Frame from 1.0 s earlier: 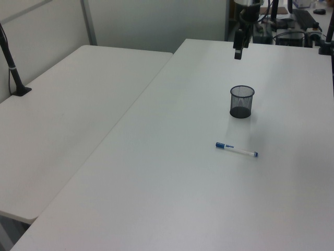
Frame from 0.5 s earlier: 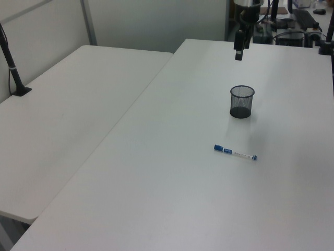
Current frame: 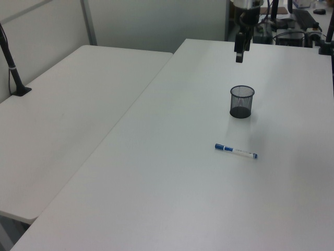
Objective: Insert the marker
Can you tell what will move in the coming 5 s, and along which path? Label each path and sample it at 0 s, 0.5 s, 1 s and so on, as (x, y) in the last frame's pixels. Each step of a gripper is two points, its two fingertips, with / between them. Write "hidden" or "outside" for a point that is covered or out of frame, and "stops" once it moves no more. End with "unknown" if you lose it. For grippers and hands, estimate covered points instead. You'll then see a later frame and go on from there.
blue and white marker: (236, 151) (236, 151) (236, 152) (236, 152) (237, 149) (227, 133) (225, 92) (232, 78) (235, 79) (238, 84) (240, 95)
gripper: (246, 52)/(239, 63) (245, 79)/(240, 91) (236, 114)/(230, 127) (232, 135)/(225, 147) (226, 146)/(225, 148) (217, 130)/(215, 133) (216, 84)/(213, 86) (224, 72)/(222, 74) (227, 72)/(225, 73) (232, 78)/(229, 80) (234, 72)/(225, 79)

